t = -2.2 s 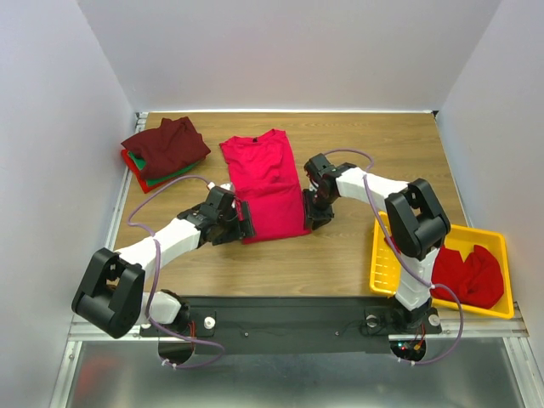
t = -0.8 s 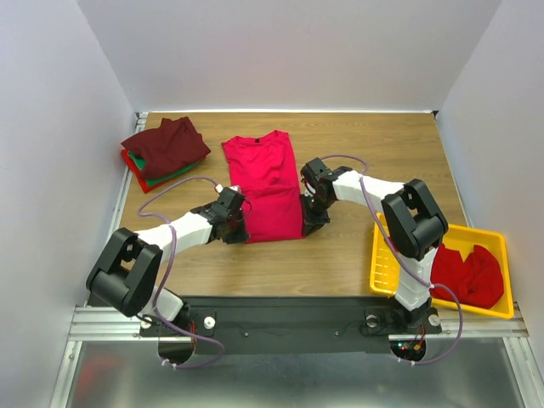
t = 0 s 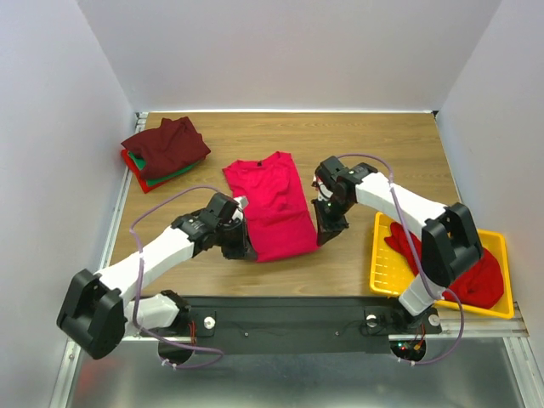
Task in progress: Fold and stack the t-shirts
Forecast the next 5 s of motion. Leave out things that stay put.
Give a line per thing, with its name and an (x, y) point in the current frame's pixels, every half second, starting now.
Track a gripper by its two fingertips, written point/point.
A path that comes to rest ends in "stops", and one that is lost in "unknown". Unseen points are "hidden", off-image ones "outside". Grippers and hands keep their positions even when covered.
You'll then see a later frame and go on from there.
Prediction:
bright pink t-shirt: (272, 209) (286, 231) (286, 232) (286, 233) (286, 228) (287, 223) (287, 218) stops
robot's left gripper: (256, 257)/(256, 257) (267, 263)/(267, 263) (267, 247)/(267, 247) (256, 235)/(256, 235) (252, 226)/(252, 226) (244, 208)/(259, 199) (235, 171)/(258, 160) (230, 205)/(253, 196) (237, 224)/(258, 216) (250, 230)/(266, 223) (265, 228)/(281, 224)
robot's right gripper: (318, 245)/(318, 245) (329, 254)/(329, 254) (319, 228)/(319, 228) (310, 203)/(310, 203) (307, 199)/(307, 199) (308, 189)/(311, 189) (311, 157)/(332, 158) (306, 192)/(325, 194) (306, 209)/(323, 210) (309, 221)/(326, 223) (309, 223)/(325, 225)

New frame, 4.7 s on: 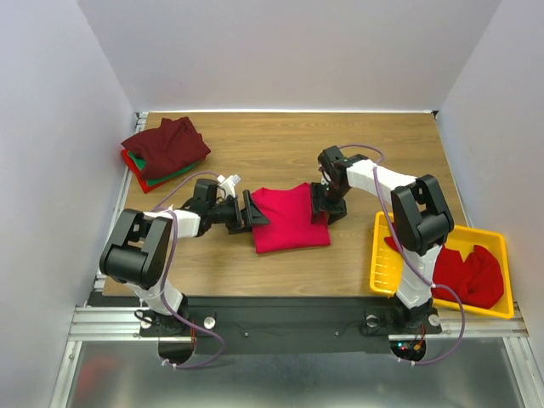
bright pink t-shirt: (290, 218) (291, 219) (292, 219) (294, 220) (297, 220) (272, 180) (242, 143) (202, 129) (171, 128) (163, 145) (162, 146)
robot's left gripper: (254, 229)/(270, 222) (270, 228)/(286, 224) (275, 225)/(294, 221) (280, 223)/(297, 220) (288, 222)/(290, 221) (265, 190)/(267, 190) (239, 136)/(243, 136) (189, 115)/(192, 114) (159, 117)/(162, 115) (155, 150)/(158, 149) (135, 158)/(159, 144)

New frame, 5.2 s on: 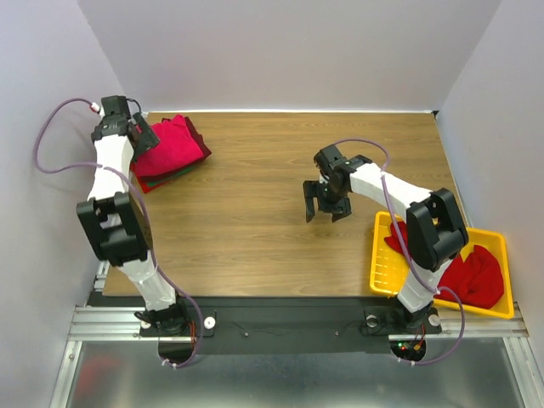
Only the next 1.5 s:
robot's left gripper: (127, 162)/(152, 146) (170, 167)/(198, 153) (231, 188)/(260, 180) (239, 188)/(269, 181)
robot's right gripper: (306, 221)/(330, 222) (312, 207)/(336, 208) (318, 196)/(343, 200) (321, 196)/(346, 199)

